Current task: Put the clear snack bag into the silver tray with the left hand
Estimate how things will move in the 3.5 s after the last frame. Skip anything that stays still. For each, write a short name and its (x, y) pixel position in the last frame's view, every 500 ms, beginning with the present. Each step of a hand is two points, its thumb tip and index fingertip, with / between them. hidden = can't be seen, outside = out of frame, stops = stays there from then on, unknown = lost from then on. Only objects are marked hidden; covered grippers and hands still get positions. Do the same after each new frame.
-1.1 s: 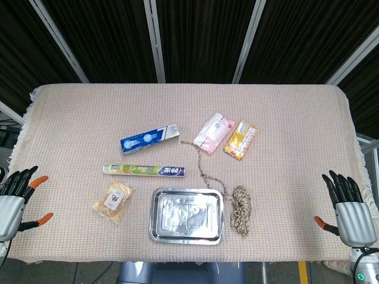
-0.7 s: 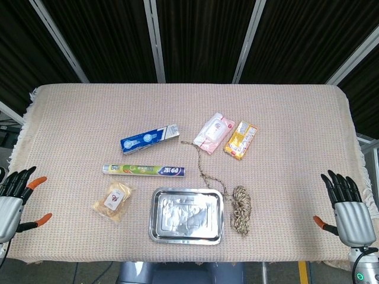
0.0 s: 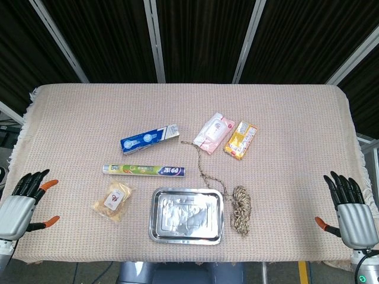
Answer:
clear snack bag: (114, 201) (114, 201) (114, 201) (116, 201) (131, 202) (152, 204) (176, 222) (176, 222)
left robot hand: (59, 217)/(57, 181) (79, 220)/(87, 182) (99, 221)/(110, 184) (113, 216)/(124, 188) (130, 214)/(141, 191) (149, 215)/(162, 192) (165, 228)/(185, 192) (101, 204)/(107, 165)

